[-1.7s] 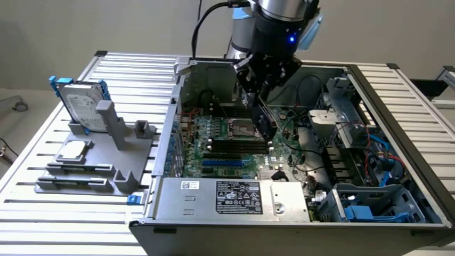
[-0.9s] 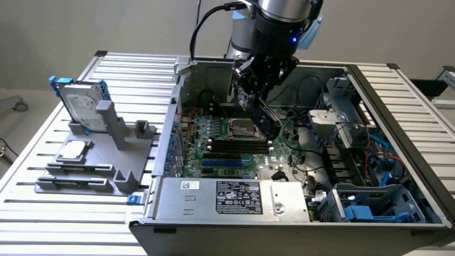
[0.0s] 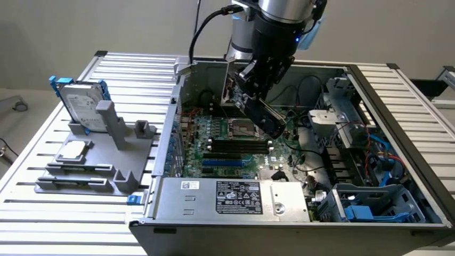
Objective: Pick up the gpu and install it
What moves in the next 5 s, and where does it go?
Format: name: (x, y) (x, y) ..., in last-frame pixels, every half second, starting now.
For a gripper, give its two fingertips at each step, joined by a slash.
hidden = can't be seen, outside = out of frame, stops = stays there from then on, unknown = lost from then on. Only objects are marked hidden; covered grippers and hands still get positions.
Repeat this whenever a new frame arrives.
gripper: (257, 101)/(252, 105) (257, 101)/(252, 105) (256, 102)/(252, 106) (255, 102)/(252, 107) (255, 103)/(252, 108) (255, 104)/(252, 109) (254, 105)/(252, 110) (254, 106)/(253, 111) (254, 107)/(253, 112) stops

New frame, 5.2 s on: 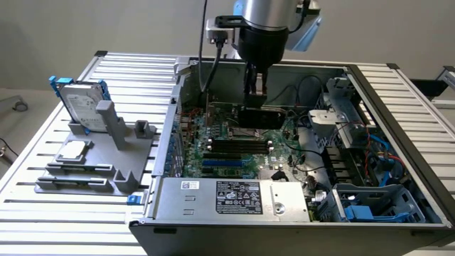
black graphics card: (250, 117) (245, 122) (241, 128) (237, 133) (233, 137) (232, 138) (231, 140) (229, 143) (228, 143) (226, 145) (223, 146)
gripper: (248, 109)/(249, 114) (241, 111)/(241, 116) (238, 116)/(238, 122) (236, 124)/(237, 130) (233, 127)/(234, 133) (231, 129)/(232, 135) (231, 130)/(232, 137) (229, 134)/(229, 140) (228, 135)/(228, 142) (226, 136)/(226, 143) (224, 138)/(224, 144)

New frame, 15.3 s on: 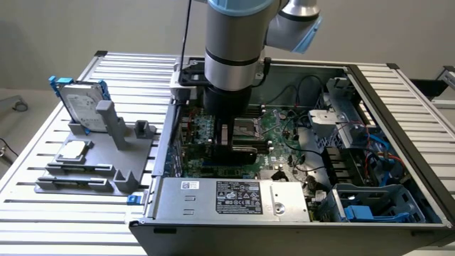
gripper: (220, 141)/(220, 156) (220, 136)/(220, 152) (220, 132)/(220, 148) (220, 137)/(220, 143) stops

